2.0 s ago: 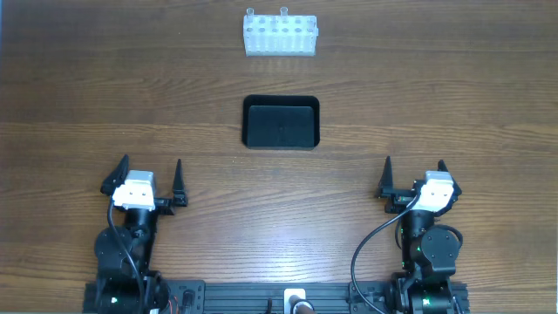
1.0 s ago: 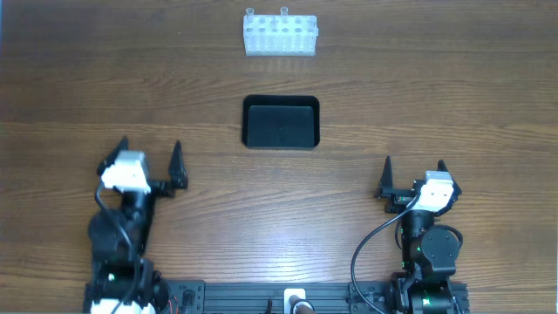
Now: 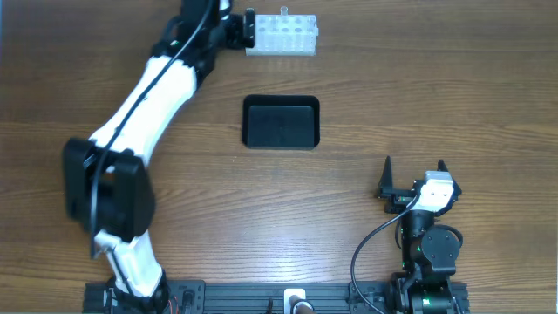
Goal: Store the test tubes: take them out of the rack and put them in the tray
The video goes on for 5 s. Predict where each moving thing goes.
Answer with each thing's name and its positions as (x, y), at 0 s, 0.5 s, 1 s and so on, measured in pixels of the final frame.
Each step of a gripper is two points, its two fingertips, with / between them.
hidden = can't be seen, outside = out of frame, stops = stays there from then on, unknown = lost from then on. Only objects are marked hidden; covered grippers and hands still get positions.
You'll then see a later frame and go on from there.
clear test tube: (251, 25) hidden hidden hidden hidden hidden hidden hidden hidden (262, 85) (259, 95)
robot's left gripper: (209, 11)/(252, 15) (225, 4)/(265, 7) (228, 7)/(260, 9) (234, 7)/(258, 8) (243, 6)/(257, 7) (244, 6)/(256, 7) (249, 8)/(254, 9) (250, 8)/(254, 9) outside (253, 36)/(258, 37) (260, 84)/(265, 84)

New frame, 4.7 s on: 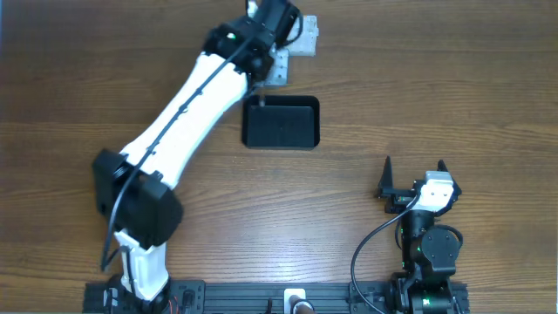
clear test tube: (262, 85) (257, 102) (253, 117) (252, 122) stops
robot's left gripper: (262, 67)/(267, 67) (257, 89)/(261, 89) (254, 99)/(259, 99) (254, 105)/(258, 105) (246, 101)/(263, 100) (258, 11)/(286, 9) (268, 8)/(294, 10) (264, 5)/(287, 6) (269, 14)/(285, 15) (271, 18)/(281, 19) (274, 18)/(278, 19)

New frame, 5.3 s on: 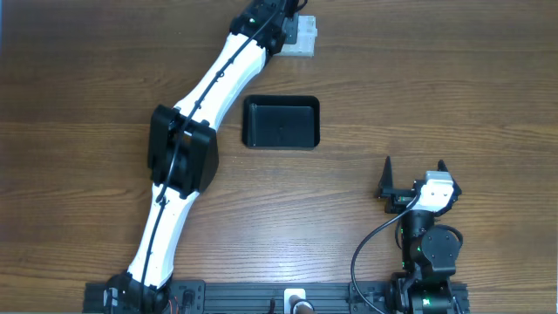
clear test tube: hidden hidden (268, 89) (264, 108) (260, 115) (261, 123) stops
robot's left gripper: (274, 17)/(278, 18) outside (266, 75)/(270, 74) (263, 91)/(267, 91) (260, 97)/(263, 97) (261, 101)/(265, 101) (249, 88)/(272, 86) outside (84, 101)/(140, 97) (117, 147)/(167, 150) (134, 153)/(181, 159)

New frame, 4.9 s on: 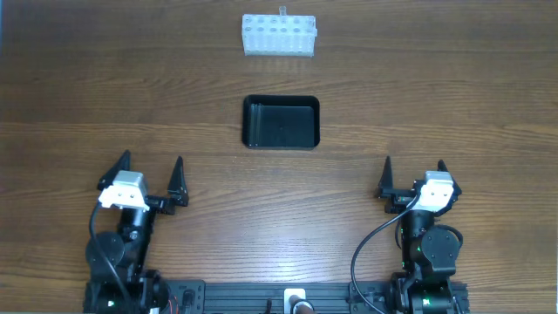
robot's right gripper: (390, 158)/(438, 162) (390, 158)/(438, 162) (390, 158)/(438, 162) (390, 158)/(438, 162) (391, 157)/(440, 160) (404, 134)/(453, 142) (347, 55)/(394, 53) (263, 31)/(306, 26) (253, 14)/(293, 13) (259, 14)/(294, 14) (271, 13)/(294, 13)

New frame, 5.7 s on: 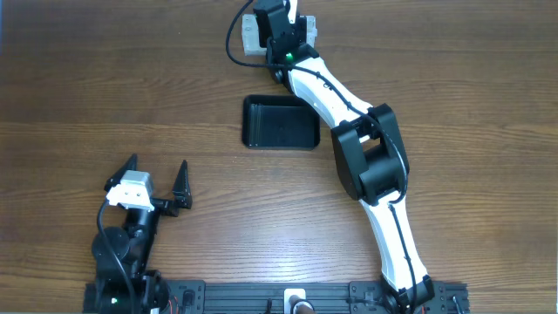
clear test tube: hidden hidden hidden hidden hidden (285, 109) (276, 114) (274, 119) stops
robot's right gripper: (280, 13)/(289, 13) (282, 13)/(287, 13) (282, 5)/(285, 5) outside (291, 70)/(293, 70) (285, 90)/(287, 90) (274, 93)/(276, 93) (271, 97)/(275, 97) (268, 100)/(276, 101) (259, 100)/(286, 99) (275, 6)/(317, 8)

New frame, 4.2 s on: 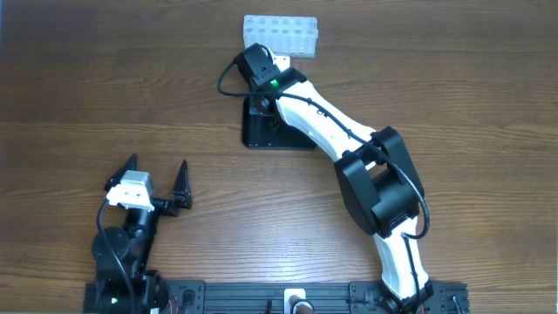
clear test tube: (313, 41) (313, 41) hidden hidden hidden hidden hidden hidden hidden (303, 104) (298, 117)
robot's right gripper: (266, 101)/(278, 101) (255, 69)/(290, 69) (296, 3)/(337, 5) (295, 15)/(328, 16) (308, 21)/(322, 21) (312, 20)/(317, 20) (313, 20)/(316, 20) outside (310, 55)/(314, 56) (303, 91)/(306, 92) (300, 100)/(304, 100)

